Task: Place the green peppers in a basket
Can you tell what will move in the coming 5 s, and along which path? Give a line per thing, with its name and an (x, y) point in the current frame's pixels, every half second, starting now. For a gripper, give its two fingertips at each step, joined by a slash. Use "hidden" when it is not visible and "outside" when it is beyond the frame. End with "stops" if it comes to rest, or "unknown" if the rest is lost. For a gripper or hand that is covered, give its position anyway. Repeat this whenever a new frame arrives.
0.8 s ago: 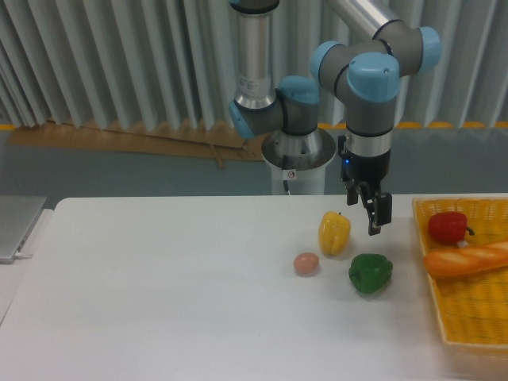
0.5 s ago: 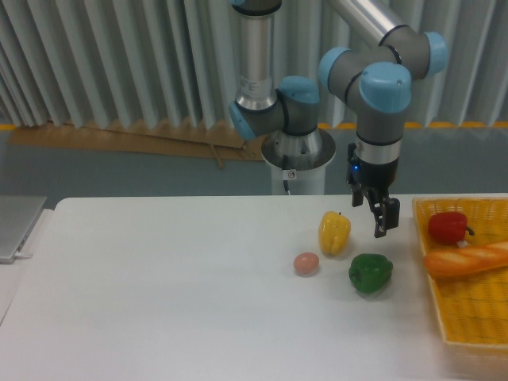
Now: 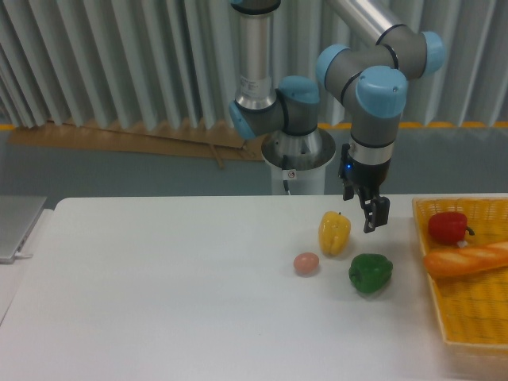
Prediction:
gripper: (368, 229)/(348, 199) (369, 231)/(349, 201) (395, 248)/(371, 219) (404, 253)/(373, 227) (402, 259)/(369, 234) (397, 269)/(366, 244) (382, 278)/(356, 250) (389, 284)/(362, 256) (392, 291)/(365, 263) (390, 291)/(368, 268) (388, 288)/(370, 270)

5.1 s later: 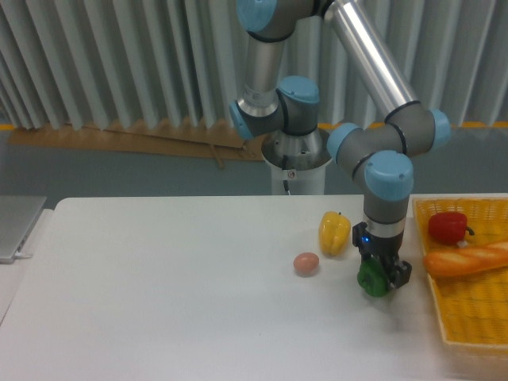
green bell pepper: (376, 277) (375, 252) (403, 243) (435, 245) (463, 263) (483, 279) (489, 290) (487, 297) stops
gripper: (388, 286)/(370, 268) (386, 261)/(367, 244) (411, 239)/(392, 221) (447, 254)/(433, 234) (480, 268)/(462, 249) (498, 287)/(478, 268) (505, 299)/(485, 280) (502, 308)/(482, 287) (505, 308)/(474, 278) (498, 303)/(466, 274) (468, 275)/(437, 247)

